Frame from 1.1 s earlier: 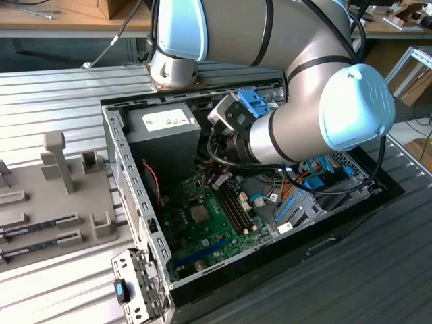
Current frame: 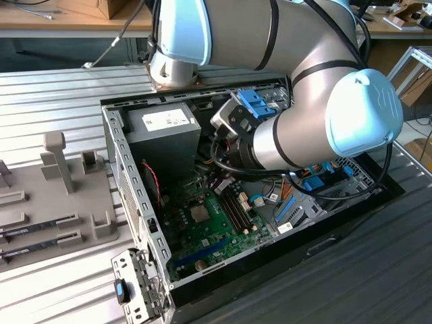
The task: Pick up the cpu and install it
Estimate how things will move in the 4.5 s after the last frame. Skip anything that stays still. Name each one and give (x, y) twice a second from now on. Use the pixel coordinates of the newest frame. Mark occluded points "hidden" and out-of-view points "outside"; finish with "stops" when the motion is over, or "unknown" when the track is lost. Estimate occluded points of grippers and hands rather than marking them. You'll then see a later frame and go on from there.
metal CPU socket cover: (193, 190) (193, 190) (193, 190) (193, 191) (194, 191) (194, 191) (194, 192) (196, 202) (199, 213) (199, 213)

